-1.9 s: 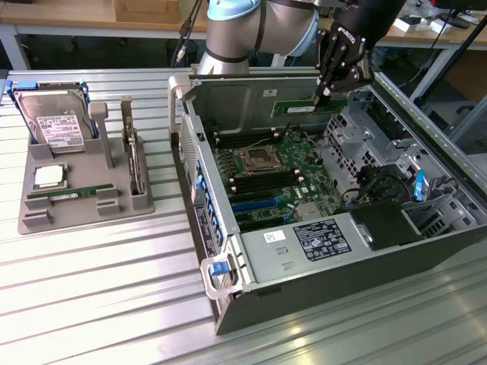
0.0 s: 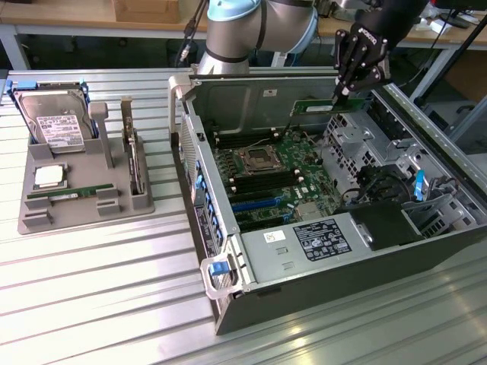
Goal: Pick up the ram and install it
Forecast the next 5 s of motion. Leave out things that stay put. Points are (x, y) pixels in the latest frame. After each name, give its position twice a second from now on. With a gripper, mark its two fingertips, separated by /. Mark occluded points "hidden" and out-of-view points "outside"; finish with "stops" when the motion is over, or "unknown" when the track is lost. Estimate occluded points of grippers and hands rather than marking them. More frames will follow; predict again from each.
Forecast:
green RAM stick: (328, 106) (333, 106) (335, 106) (335, 106) (333, 107) (330, 108) (326, 109) (323, 112) (321, 113) (319, 114) (318, 116)
gripper: (337, 101)/(337, 102) (341, 101)/(341, 102) (343, 101)/(344, 102) (343, 101)/(344, 102) (342, 101)/(342, 102) (337, 103)/(338, 104) (334, 105)/(334, 105) (331, 107)/(332, 107) (330, 108)/(330, 109) (328, 110)/(329, 110) (327, 111)/(327, 112)

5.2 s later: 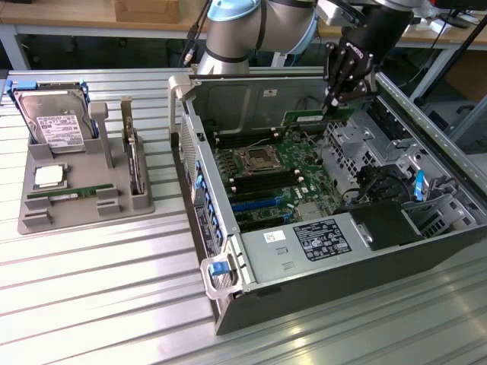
green RAM stick: (317, 117) (317, 118) (316, 120) (315, 121) (314, 122) (314, 124) (313, 126) (312, 128) (311, 130) (310, 132) (309, 135)
gripper: (327, 111)/(327, 112) (326, 113)/(326, 114) (325, 114)/(326, 115) (325, 115)/(325, 116) (324, 117)/(324, 118) (323, 118)/(324, 119) (322, 121)/(322, 121) (321, 123)/(321, 124) (319, 126)/(320, 126) (318, 128)/(319, 129) (317, 130)/(318, 131)

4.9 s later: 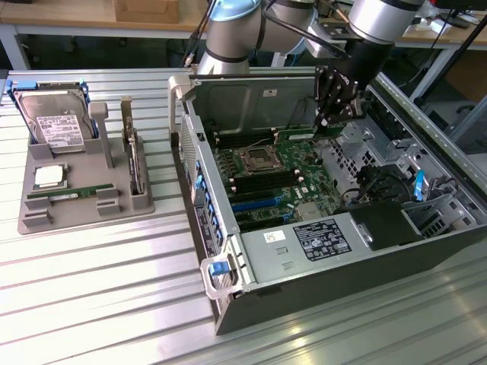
green RAM stick: (309, 135) (308, 136) (307, 138) (306, 141) (305, 144) (304, 146) (303, 148) (302, 150) (301, 153) stops
gripper: (318, 130)/(318, 130) (317, 132)/(317, 133) (315, 134)/(316, 135) (314, 136)/(315, 137) (313, 139)/(314, 140) (312, 142)/(312, 142) (311, 144)/(311, 145) (310, 146)/(310, 147) (309, 148)/(309, 149) (308, 150)/(308, 151) (307, 153)/(307, 153)

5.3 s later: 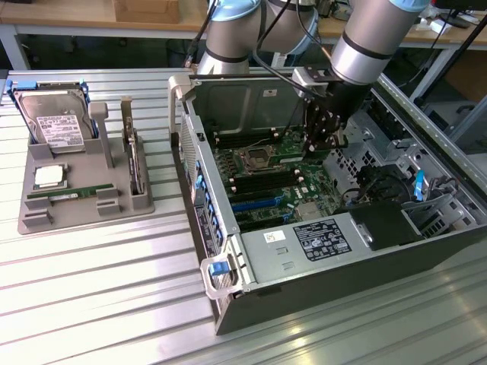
green RAM stick: (299, 157) (295, 159) (291, 162) (285, 165) (279, 168) (272, 174) (270, 177) (269, 179) stops
gripper: (306, 154)/(307, 155) (302, 156)/(303, 156) (298, 157)/(298, 158) (292, 159)/(293, 160) (286, 164)/(287, 165) (283, 169)/(283, 170) (277, 173)/(278, 174) stops

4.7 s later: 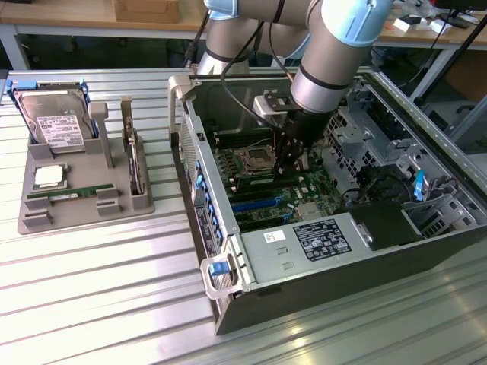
gripper: (277, 175)/(277, 176) (277, 176)/(278, 177) (278, 176)/(278, 177) (279, 176)/(280, 177) (280, 177)/(280, 178) (279, 177)/(280, 178) (279, 175)/(281, 179) (284, 172)/(284, 172) (300, 170)/(300, 170) (317, 168)/(317, 168) (322, 162)/(322, 162)

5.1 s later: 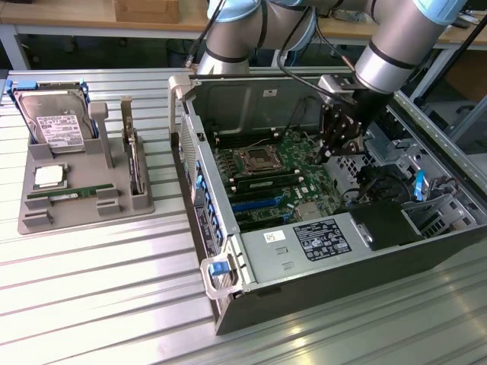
gripper: (324, 159)/(324, 159) (326, 155)/(326, 155) (326, 155)/(326, 155) (321, 156)/(321, 156) (309, 163)/(309, 163) (305, 168)/(305, 168) (301, 172)/(301, 172) (300, 174)/(300, 174) (302, 170)/(302, 170) (284, 173)/(284, 173) (262, 177)/(262, 177)

